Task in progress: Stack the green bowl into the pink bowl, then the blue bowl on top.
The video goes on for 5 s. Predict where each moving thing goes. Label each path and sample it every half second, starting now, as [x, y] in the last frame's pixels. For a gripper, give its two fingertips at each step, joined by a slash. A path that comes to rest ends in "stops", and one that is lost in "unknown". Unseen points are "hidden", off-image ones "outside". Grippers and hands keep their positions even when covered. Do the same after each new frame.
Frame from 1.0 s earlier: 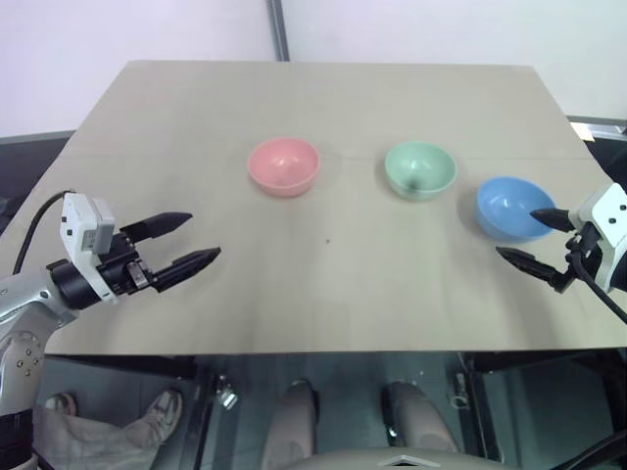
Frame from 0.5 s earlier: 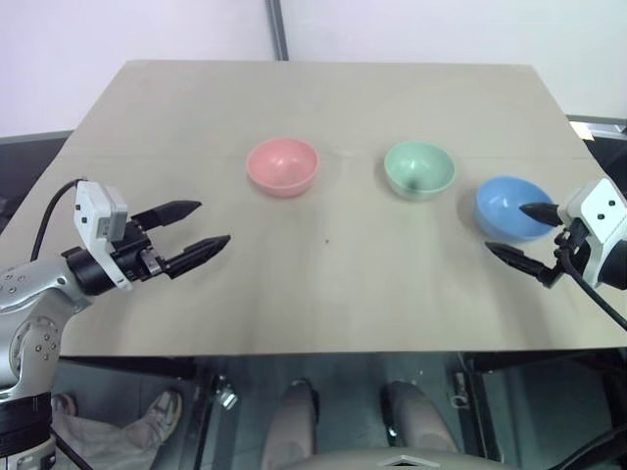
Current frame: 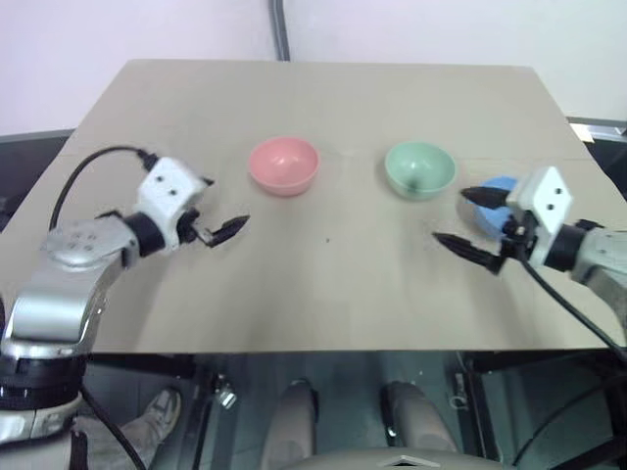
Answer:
pink bowl: [283, 166] [284, 166] [293, 191] [313, 234] [310, 235] [307, 237] [305, 238] [316, 231] [326, 224] [304, 234] [303, 236]
green bowl: [420, 170] [420, 170] [420, 170] [420, 170] [419, 169] [418, 167] [408, 158] [363, 191] [329, 218] [300, 231] [303, 233]
blue bowl: [515, 210] [516, 209] [517, 209] [517, 209] [514, 207] [511, 205] [509, 204] [516, 206] [517, 207] [510, 203] [452, 200]
left gripper: [215, 181]/[251, 215] [275, 183]/[292, 206] [296, 217]/[304, 231] [307, 260]/[313, 275] [290, 244]/[302, 271] [273, 228]/[291, 266] [258, 220]/[279, 265] [239, 225]/[263, 264] [226, 229]/[252, 262] [235, 225]/[260, 259] [236, 228]/[260, 262]
right gripper: [459, 192]/[431, 233] [404, 192]/[384, 239] [404, 194]/[383, 240] [419, 199]/[395, 243] [415, 194]/[394, 226] [410, 188]/[393, 209] [400, 178]/[383, 189] [376, 173]/[361, 203] [410, 165]/[390, 205] [468, 182]/[440, 211] [435, 202]/[411, 224]

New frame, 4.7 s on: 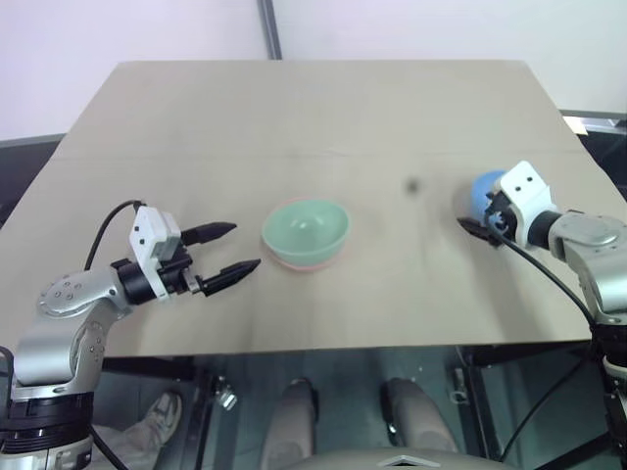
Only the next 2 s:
blue bowl: [508, 202] [414, 199] [321, 195] [301, 208] [304, 216]
left gripper: [237, 225]/[262, 259] [235, 231]/[259, 264] [233, 236]/[256, 269] [226, 232]/[253, 268] [215, 224]/[246, 261]
right gripper: [485, 194]/[457, 218] [401, 207]/[380, 228] [318, 220]/[304, 237] [346, 215]/[337, 245] [436, 212]/[416, 257]

